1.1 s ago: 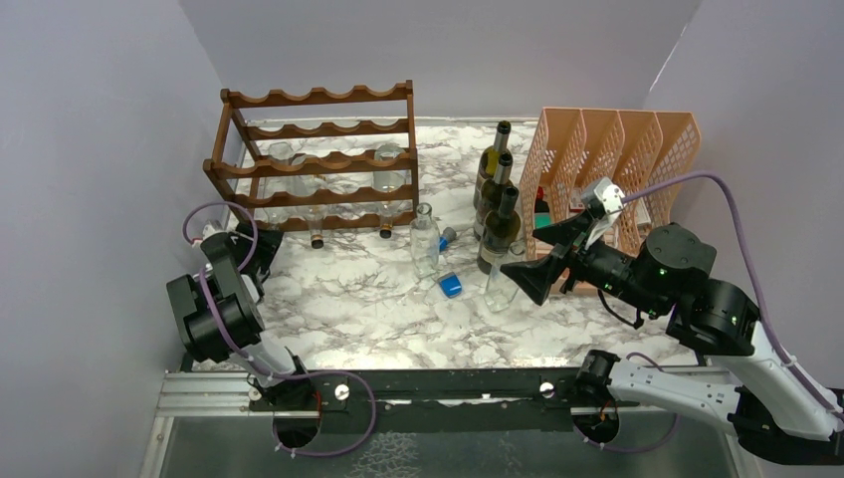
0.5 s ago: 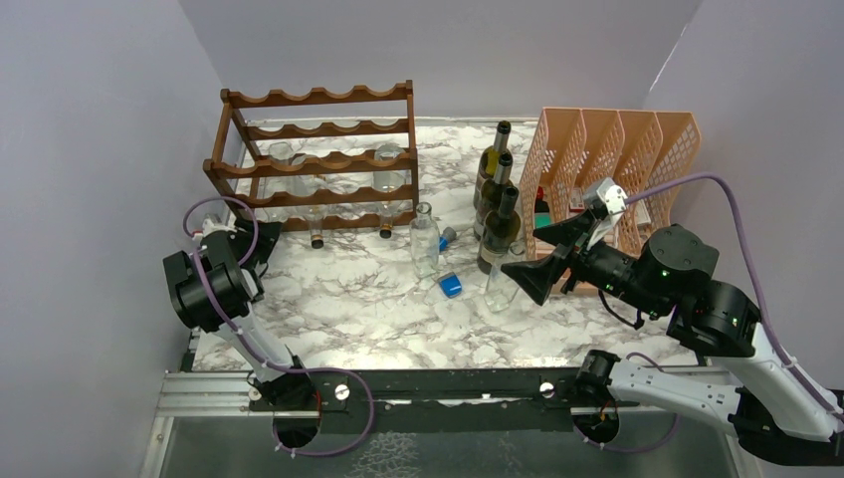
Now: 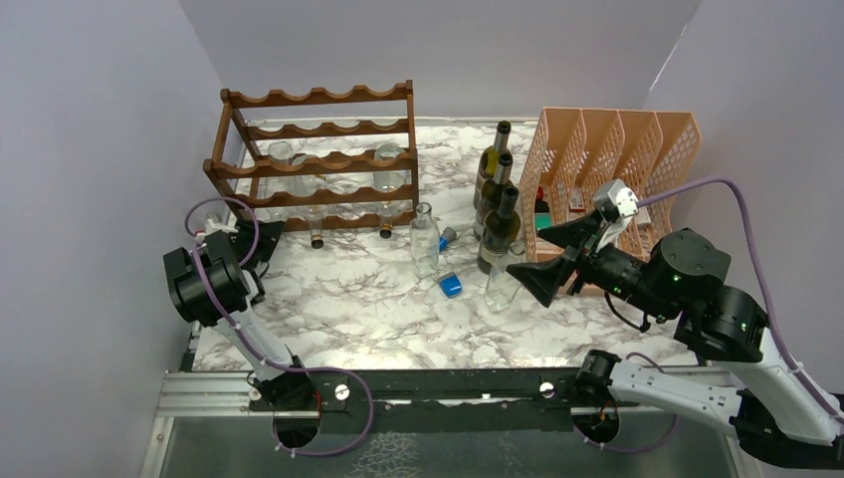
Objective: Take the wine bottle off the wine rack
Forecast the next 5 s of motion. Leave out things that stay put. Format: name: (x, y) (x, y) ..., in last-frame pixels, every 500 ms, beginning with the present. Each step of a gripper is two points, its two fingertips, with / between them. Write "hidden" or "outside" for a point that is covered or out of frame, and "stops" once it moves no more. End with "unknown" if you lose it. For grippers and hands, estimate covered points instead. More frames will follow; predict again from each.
clear glass bottle: (274, 188) (272, 194) (266, 213) (261, 223) (259, 228) (259, 236) (270, 251) (302, 267) (327, 260) (351, 258) (375, 258)
robot's left gripper: (276, 229)/(280, 221) (268, 227)/(272, 219) (272, 243)/(276, 235) (262, 250)/(266, 240) (256, 250)/(261, 239) (242, 245)/(250, 235) (248, 241)/(259, 234) (267, 234)/(281, 230) (296, 223)/(309, 223) (337, 221)/(349, 224) (379, 228)/(392, 233)
robot's right gripper: (507, 264)/(536, 231) (509, 264)/(538, 231) (503, 264)/(532, 231) (482, 264)/(511, 229) (473, 265)/(501, 228) (455, 265)/(481, 226) (426, 269)/(445, 227) (418, 276)/(432, 232) (429, 268)/(447, 224) (442, 258)/(464, 216) (454, 253)/(480, 212)

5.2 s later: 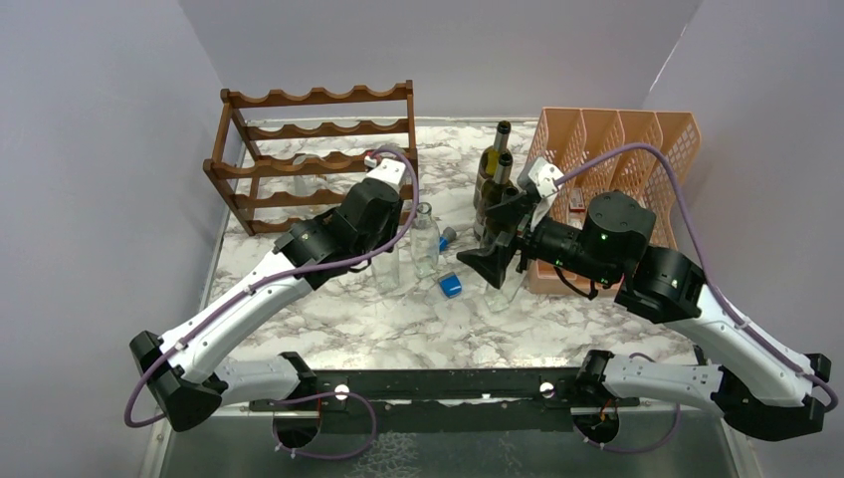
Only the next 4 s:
clear glass bottle: (385, 257) (396, 256) stops
robot's left gripper: (378, 224)/(392, 228) (391, 224)/(405, 227) (393, 221)/(407, 223) (391, 219)/(405, 221) (395, 219)/(409, 222) (377, 213)/(421, 222) (355, 151)/(403, 158) (267, 113)/(320, 110) (228, 116)/(285, 115)
robot's right gripper: (458, 253)/(485, 212) (463, 253)/(490, 213) (464, 255)/(491, 215) (465, 256)/(492, 216) (465, 256)/(493, 216) (464, 252)/(493, 214) (463, 179)/(508, 156) (578, 113)/(634, 114) (649, 123)/(707, 119)

